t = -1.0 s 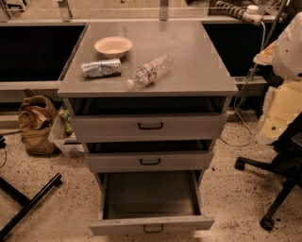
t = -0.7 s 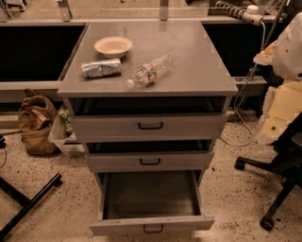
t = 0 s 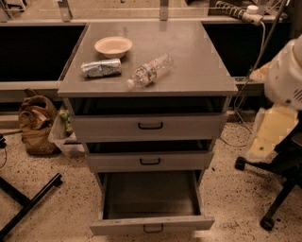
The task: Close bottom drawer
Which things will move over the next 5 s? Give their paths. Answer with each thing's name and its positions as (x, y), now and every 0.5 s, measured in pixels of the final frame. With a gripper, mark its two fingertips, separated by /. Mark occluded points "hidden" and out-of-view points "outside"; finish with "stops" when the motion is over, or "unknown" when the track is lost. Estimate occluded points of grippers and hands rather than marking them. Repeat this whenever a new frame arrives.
white gripper with yellow fingers: (253, 160)/(251, 77) (235, 189)/(235, 113) (219, 217)/(222, 144) (202, 226)/(207, 167) (184, 236)/(193, 191) (168, 240)/(179, 208) (155, 240)/(167, 210) (149, 240)/(161, 217) (141, 240)/(153, 225) (138, 240)/(151, 226) (137, 240)/(151, 226)

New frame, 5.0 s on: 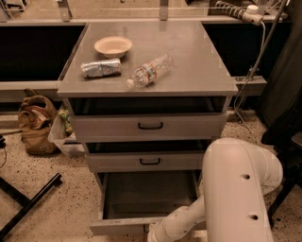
gray drawer with black handle: (151, 203) (151, 203) (151, 202) (151, 198) (151, 193) (151, 192) (151, 191) (150, 190) (150, 189) (150, 187) (150, 184)
white gripper with yellow fingers: (137, 240)/(151, 226) (137, 240)/(150, 227) (136, 240)/(149, 225) (134, 240)/(146, 217) (132, 240)/(142, 207) (130, 240)/(139, 206) (128, 239)/(137, 204) (128, 235)/(137, 203) (127, 232)/(136, 200) (126, 227)/(135, 197) (123, 222)/(133, 191)

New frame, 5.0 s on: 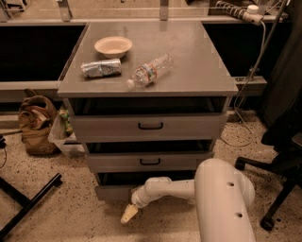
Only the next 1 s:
white gripper with yellow fingers: (123, 222)/(133, 191) (124, 216)/(134, 188) (125, 211)/(134, 185)

